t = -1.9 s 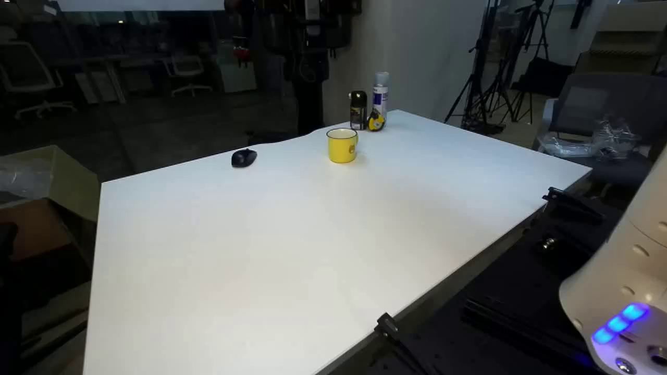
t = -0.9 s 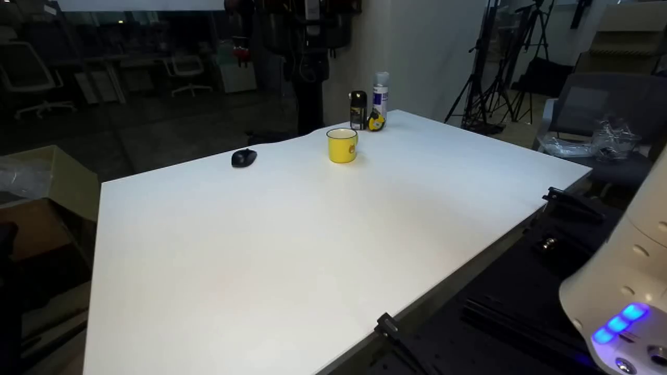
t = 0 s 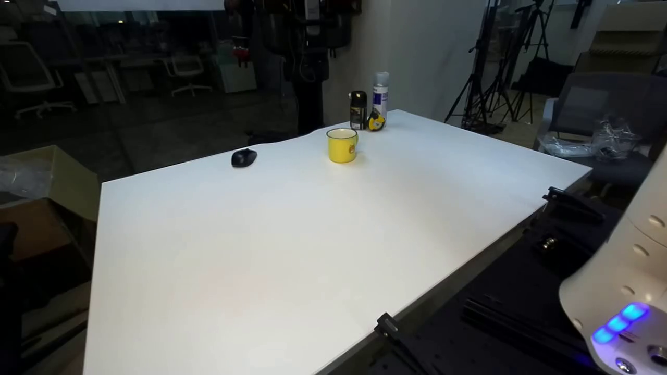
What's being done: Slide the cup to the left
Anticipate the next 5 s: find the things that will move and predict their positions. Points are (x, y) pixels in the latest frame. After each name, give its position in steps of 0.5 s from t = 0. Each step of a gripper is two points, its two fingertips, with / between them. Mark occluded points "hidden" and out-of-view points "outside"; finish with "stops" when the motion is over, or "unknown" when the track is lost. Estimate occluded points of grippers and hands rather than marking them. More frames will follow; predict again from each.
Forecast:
gripper: outside (424, 35)/(391, 32) (416, 36)/(383, 31) (387, 47)/(355, 36) (384, 77)/(354, 75) (364, 94)/(335, 96) (366, 97)/(337, 99) (352, 116)/(326, 120) (349, 121)/(326, 128) (342, 122)/(318, 128) (333, 129)/(309, 134)

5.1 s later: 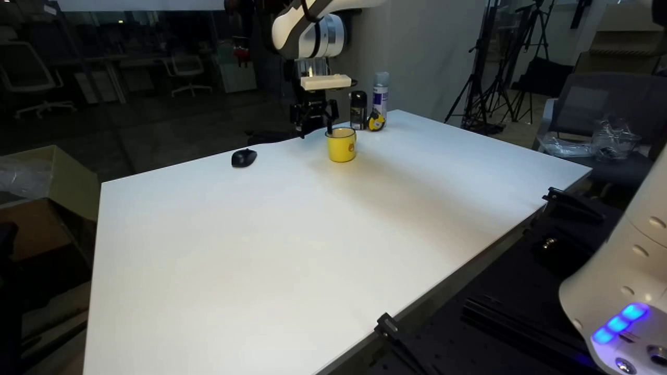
yellow cup: (341, 145) (335, 143) (335, 143) (331, 143) (326, 144) (326, 144) (311, 149) (287, 157) (275, 162) stops
gripper: (329, 133)/(304, 137) (324, 135)/(299, 139) (326, 141)/(302, 144) (321, 146)/(310, 148) (316, 147)/(314, 148) (316, 148)/(313, 148) (303, 153)/(300, 153) (272, 164)/(269, 165) (264, 167)/(261, 168) (269, 176)/(255, 180) (273, 168)/(246, 177)

